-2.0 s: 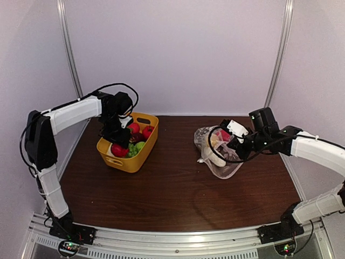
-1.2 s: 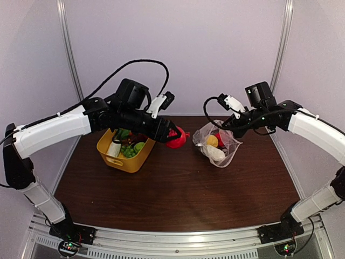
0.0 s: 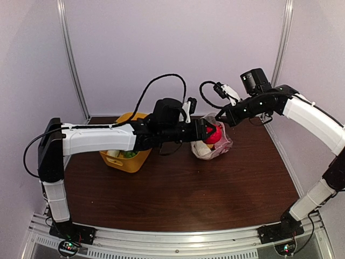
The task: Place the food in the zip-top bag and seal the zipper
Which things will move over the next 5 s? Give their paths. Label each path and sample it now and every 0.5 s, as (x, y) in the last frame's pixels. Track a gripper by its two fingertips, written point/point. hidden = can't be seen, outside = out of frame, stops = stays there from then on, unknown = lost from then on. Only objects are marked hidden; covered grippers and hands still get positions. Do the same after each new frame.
clear zip-top bag: (212, 137) (216, 144) (218, 147) (218, 148) (220, 151) (222, 151) (222, 151) (222, 152) (222, 152) (222, 152) (221, 149)
red pomegranate: (211, 134) (215, 135) (220, 140) (220, 145) (219, 146) stops
white radish with green leaves: (116, 145) (116, 145) (116, 145) (116, 145) (116, 145) (116, 145) (116, 146) (116, 147) (115, 148) (113, 135) (141, 119)
robot's left gripper: (203, 131)/(215, 129) (204, 133)/(216, 131) (208, 134)/(223, 132) (207, 129)/(221, 128) (181, 126)/(197, 130) (121, 126)/(136, 129) (117, 141)/(128, 146) (111, 143)/(122, 149) (111, 146)/(119, 150) (109, 132)/(118, 135) (124, 110)/(134, 111)
robot's right gripper: (217, 119)/(217, 119) (216, 119)/(216, 119) (216, 119)/(216, 119) (220, 118)/(220, 118) (226, 131)/(226, 131) (231, 129)/(231, 129) (231, 130)/(231, 130) (230, 131)/(230, 131) (230, 132)/(230, 132) (231, 131)/(231, 131) (228, 128)/(229, 128)

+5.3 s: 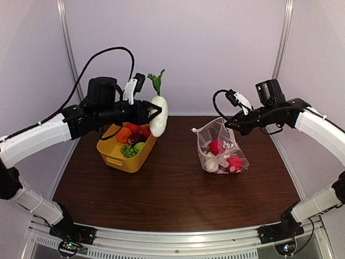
clear zip-top bag: (220, 147) (219, 146) (222, 143) (228, 140) (228, 136) (217, 141) (220, 139) (231, 128) (238, 120) (233, 125) (231, 127)
red pomegranate: (217, 147) (217, 146) (220, 145) hidden (224, 138) (210, 144) hidden hidden (251, 128) hidden hidden
white radish with green leaves: (158, 111) (194, 107) (210, 120) (219, 126) (221, 139) (218, 144) (217, 142) (229, 133) (237, 127) (231, 133) (229, 136)
robot's left gripper: (152, 108)/(160, 110) (188, 104)/(195, 107) (204, 117)/(211, 120) (213, 124)/(221, 128) (214, 122)/(228, 128) (193, 97)/(204, 97) (207, 144)/(214, 143) (218, 95)/(218, 95) (217, 117)/(218, 117) (216, 125)/(227, 126) (165, 101)/(181, 104)
robot's right gripper: (227, 125)/(227, 125) (225, 124)/(225, 124) (225, 116)/(225, 116) (226, 113)/(227, 112) (228, 110)/(228, 110) (230, 114)/(230, 114) (229, 114)/(229, 114) (244, 96)/(244, 96) (247, 94)/(247, 94) (239, 114)/(239, 113) (251, 99)/(251, 99)

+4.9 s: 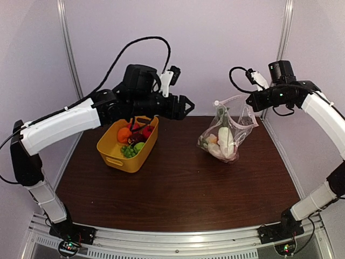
clear zip-top bag: (228, 129) (239, 128) (239, 136) (239, 138) stops
white radish with green leaves: (225, 138) (237, 135) (236, 141) (236, 142) stops
robot's left gripper: (177, 103)/(193, 107) (132, 125)/(147, 128) (126, 126)/(139, 128) (131, 135)/(142, 137) (131, 136)/(143, 139) (133, 137)/(140, 139) (129, 132)/(140, 135) (133, 140)/(142, 142) (132, 139)/(140, 141) (125, 118)/(133, 119) (128, 136)/(140, 139)
robot's right gripper: (248, 102)/(248, 102) (245, 114)/(246, 114) (243, 121)/(243, 121) stops

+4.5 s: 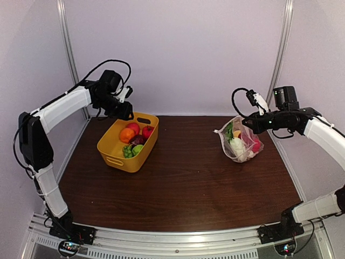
clear zip-top bag: (240, 139) (239, 140) (239, 140) (239, 139) (237, 139) (232, 141) (230, 144) (235, 145) (226, 150) stops
red pomegranate: (247, 139) (246, 140) (246, 140) (245, 140) (243, 140) (238, 144) (237, 148) (242, 149) (235, 161) stops
white radish with green leaves: (236, 144) (236, 144) (236, 144) (235, 143) (233, 143) (225, 148) (222, 150) (226, 150) (219, 153) stops
dark red apple: (137, 141) (137, 141) (136, 142) (147, 129) (168, 118) (207, 134) (226, 135) (226, 132) (216, 132) (194, 152) (169, 191)
orange fruit: (127, 135) (127, 135) hidden hidden (136, 141) stops
robot's left gripper: (125, 117)/(134, 119) (129, 137)/(140, 139) (132, 146)/(141, 148) (127, 129)/(136, 131) (163, 126)/(171, 130) (208, 147)/(216, 151) (220, 146)/(228, 148) (220, 143)/(232, 142) (213, 130)/(229, 131) (211, 126)/(224, 129) (183, 144)/(200, 151)
robot's right gripper: (244, 123)/(244, 123) (243, 123)/(243, 123) (243, 123)/(243, 123) (243, 123)/(243, 123) (239, 120)/(239, 120) (231, 119)/(231, 119) (228, 120)/(228, 120) (229, 119)/(229, 119) (229, 118)/(229, 118) (228, 118)/(229, 118) (232, 118)/(232, 118)

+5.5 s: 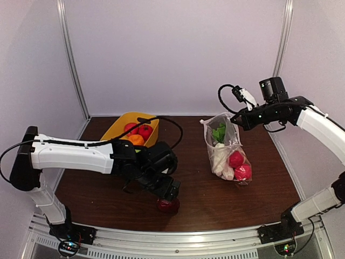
clear zip-top bag: (227, 149) (227, 149) (228, 149) (230, 148) (230, 144) (231, 143) (230, 140) (240, 125) (240, 137) stops
red pomegranate: (236, 159) (236, 160) (236, 160) (237, 158) (236, 156) (238, 154) (235, 154) (244, 138) stops
white radish with green leaves: (219, 153) (219, 154) (220, 154) (222, 153) (222, 153) (224, 150) (223, 149) (232, 132) (233, 139) stops
dark red apple: (168, 205) (168, 206) (178, 191) (211, 138) (223, 126) (224, 136) (221, 151) (232, 137) (233, 149) stops
robot's left gripper: (157, 186)/(178, 194) (159, 198)/(178, 205) (165, 196)/(179, 204) (207, 128)/(223, 135) (214, 126)/(229, 131) (221, 134)/(238, 139) (218, 116)/(237, 124) (150, 115)/(168, 121) (123, 138)/(139, 144) (122, 148)/(137, 154) (123, 151)/(137, 156)
robot's right gripper: (233, 121)/(233, 121) (235, 122)/(235, 122) (235, 123)/(236, 123) (237, 117)/(237, 117) (238, 117)/(238, 116) (236, 116)/(236, 116) (240, 111)/(240, 111) (252, 98)/(252, 98) (244, 116)/(244, 116) stops

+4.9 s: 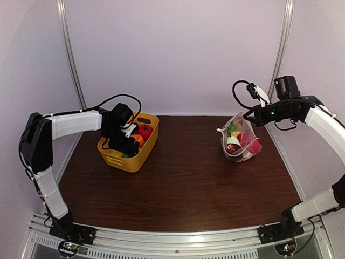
clear zip-top bag: (240, 138) (240, 139) (240, 139) (240, 139) (240, 139) (240, 139) (239, 138) (235, 139) (228, 142) (229, 143) (221, 146)
red pomegranate: (244, 140) (244, 140) (243, 141) (243, 141) (243, 141) (243, 141) (243, 141) (239, 144) (233, 152) (238, 152) (230, 158)
white radish with green leaves: (233, 140) (233, 141) (233, 142) (233, 142) (233, 142) (233, 142) (233, 142) (228, 143) (221, 150) (223, 151) (214, 153)
dark red apple: (234, 151) (234, 151) (234, 152) (234, 152) (234, 152) (234, 152) (234, 152) (229, 154) (220, 157) (217, 154) (208, 152)
orange fruit: (136, 141) (136, 141) (136, 141) (136, 141) (137, 140) (136, 140) (146, 118) (196, 121) (228, 136) (226, 133) (220, 137)
robot's left gripper: (123, 150)/(137, 156) (130, 128)/(145, 131) (129, 133)/(144, 136) (129, 139)/(144, 141) (130, 138)/(144, 140) (130, 138)/(143, 140) (127, 118)/(141, 119) (187, 116)/(199, 119) (220, 135)/(231, 136) (216, 133)/(231, 131) (213, 128)/(232, 128)
robot's right gripper: (245, 117)/(245, 117) (245, 117)/(245, 117) (247, 117)/(247, 117) (246, 118)/(247, 118) (246, 118)/(246, 118) (247, 117)/(247, 117) (247, 118)/(247, 118) (243, 114)/(243, 114) (235, 115)/(235, 114) (232, 116)/(232, 116) (232, 117)/(232, 117)

